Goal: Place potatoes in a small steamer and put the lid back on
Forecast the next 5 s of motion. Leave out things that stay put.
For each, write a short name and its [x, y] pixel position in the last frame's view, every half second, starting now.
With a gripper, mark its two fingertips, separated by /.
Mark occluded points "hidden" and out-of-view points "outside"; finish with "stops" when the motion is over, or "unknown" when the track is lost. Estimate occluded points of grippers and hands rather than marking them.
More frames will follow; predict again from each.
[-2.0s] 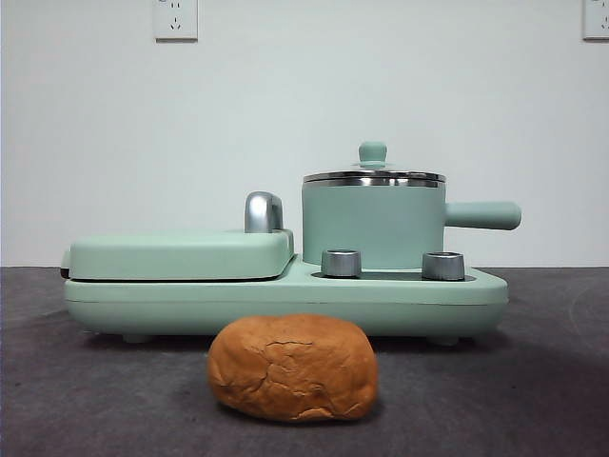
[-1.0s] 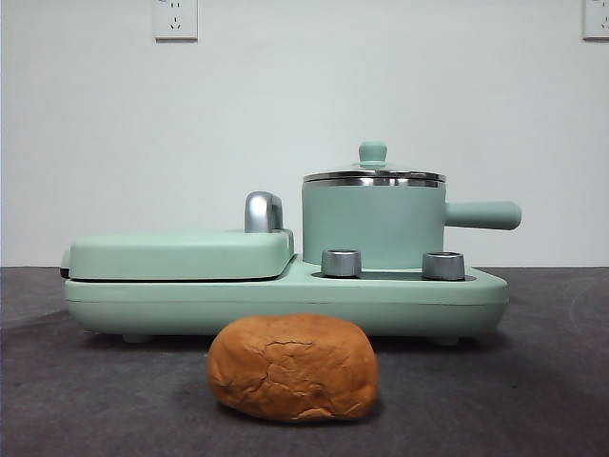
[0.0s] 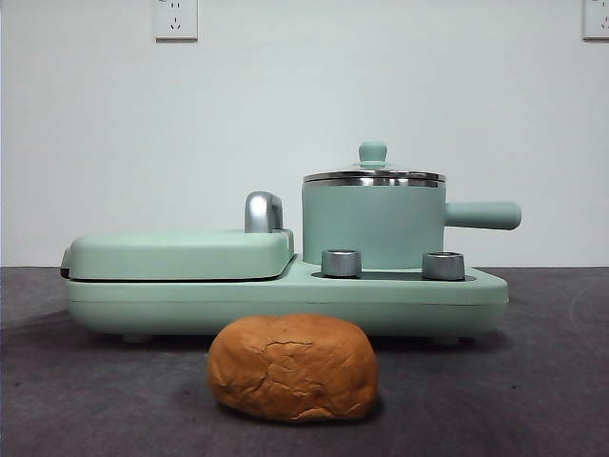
glass lid with green knob: [374, 169] [374, 169] [374, 169] [374, 169] [374, 169] [374, 169] [374, 169] [374, 169] [375, 169] [366, 119] [302, 78]
left gripper: outside [51, 33]/[37, 54] [96, 20]/[76, 37] [186, 43]/[159, 55] [289, 85]/[258, 99] [355, 113]/[324, 125] [391, 135]/[359, 144] [393, 154]/[363, 159] [389, 154]/[376, 158] [380, 98]/[369, 103] [315, 49]/[303, 53]

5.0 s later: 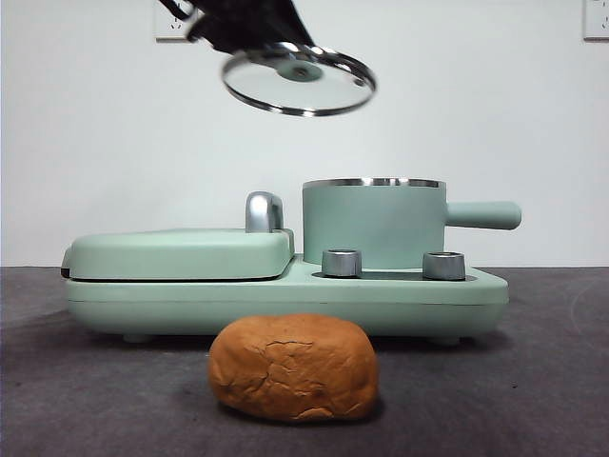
glass lid with green knob: [300, 76] [215, 61] [164, 46] [156, 40] [154, 40] [154, 41] [154, 41] [152, 42] [152, 42] [153, 42] [168, 36]
brown potato: [292, 368] [292, 368] [292, 368] [292, 368] [314, 271] [381, 96] [375, 115] [369, 169] hidden hidden hidden
left gripper: [312, 47]/[300, 51] [232, 29]/[219, 33] [180, 12]/[167, 17] [171, 5]/[157, 10] [168, 5]/[155, 10] [168, 6]/[155, 10] [168, 6]/[155, 11] [167, 7]/[153, 11] [167, 7]/[153, 11] [167, 7]/[154, 11] [182, 4]/[169, 7]
right gripper: outside [545, 122]/[568, 134] [418, 222]/[446, 216] [313, 363]/[349, 347] [327, 274]/[368, 264] [377, 87]/[429, 97] [369, 111]/[411, 116] [363, 173]/[400, 172] [363, 200]/[400, 200] [421, 75]/[472, 89] [514, 43]/[549, 57]

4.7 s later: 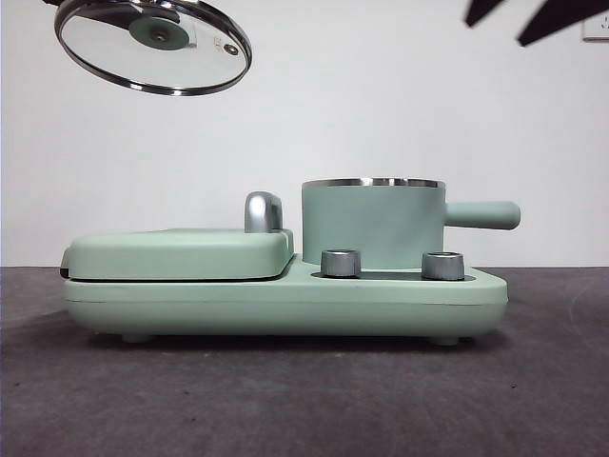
glass lid with green knob: [153, 42] [181, 31] [243, 52] [312, 98] [355, 136] [366, 151] [370, 159] [373, 167] stops
left gripper: [167, 7]/[154, 11] [195, 2]/[182, 3] [257, 21]/[244, 24] [327, 70]/[315, 75] [370, 114]/[359, 119] [381, 133]/[369, 138] [385, 142]/[373, 146] [387, 152]/[376, 156] [388, 154]/[371, 159] [385, 140]/[354, 149] [345, 99]/[309, 118]
right gripper: [468, 24]/[521, 43] [554, 60]/[575, 70] [589, 74]/[597, 82] [590, 74]/[599, 83] [591, 75]/[599, 84] [593, 77]/[602, 87] [596, 79]/[604, 89] [598, 81]/[606, 91] [600, 84]/[607, 94] stops

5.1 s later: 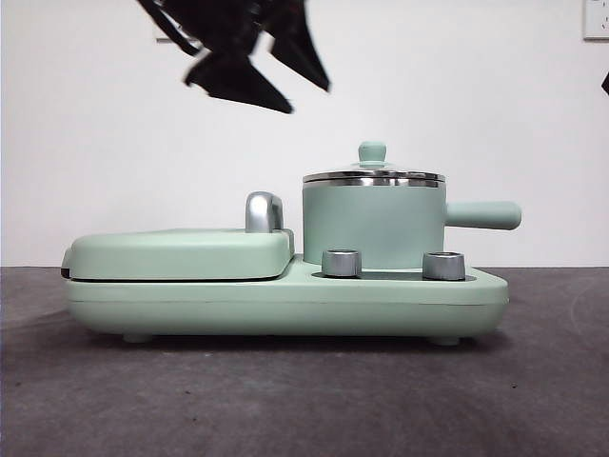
left gripper: [328, 89]/[292, 110] [208, 75]/[170, 101] [117, 93]/[73, 129] [74, 118]/[26, 157] [41, 132]/[37, 141] [24, 111]/[20, 120] outside outside outside outside outside
right gripper: [602, 87]/[607, 96] [594, 87]/[607, 97] [529, 131]/[580, 153] [502, 148]/[554, 168] [507, 137]/[518, 146] [509, 137]/[520, 146] [509, 137]/[520, 146] [509, 137]/[520, 146] [545, 137]/[555, 145] [595, 136]/[604, 144] outside

